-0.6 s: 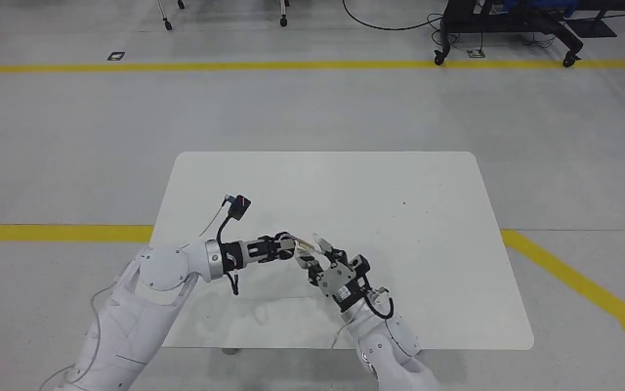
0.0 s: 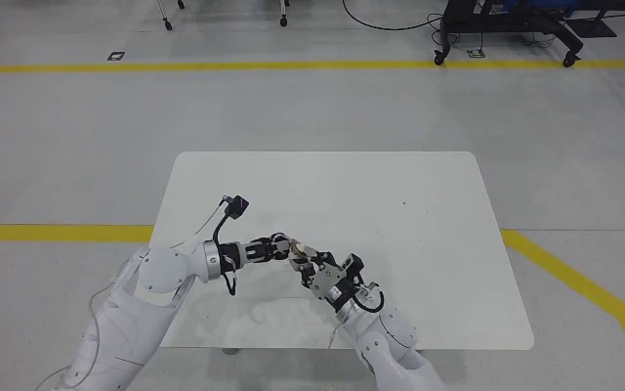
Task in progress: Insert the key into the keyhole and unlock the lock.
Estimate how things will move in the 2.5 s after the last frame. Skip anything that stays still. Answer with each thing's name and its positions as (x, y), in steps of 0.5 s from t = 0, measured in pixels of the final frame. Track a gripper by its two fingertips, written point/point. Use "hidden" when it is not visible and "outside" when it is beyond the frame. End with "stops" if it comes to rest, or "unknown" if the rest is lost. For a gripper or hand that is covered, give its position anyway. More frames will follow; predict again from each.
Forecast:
brass padlock: (293, 245) (298, 245) (304, 254) (305, 258) (305, 262) (306, 264)
silver key: (310, 252) (311, 248) hidden hidden hidden (320, 270)
robot's left gripper: (291, 244)/(292, 244) (273, 245)/(288, 238) (240, 226)/(250, 209) (233, 212)/(245, 197) (193, 184)/(222, 174) (184, 192)/(220, 187)
robot's right gripper: (296, 247)/(295, 248) (311, 241)/(310, 242) (315, 239)/(303, 261) (375, 220)/(358, 254) (422, 237)/(431, 261) (395, 242)/(430, 258)

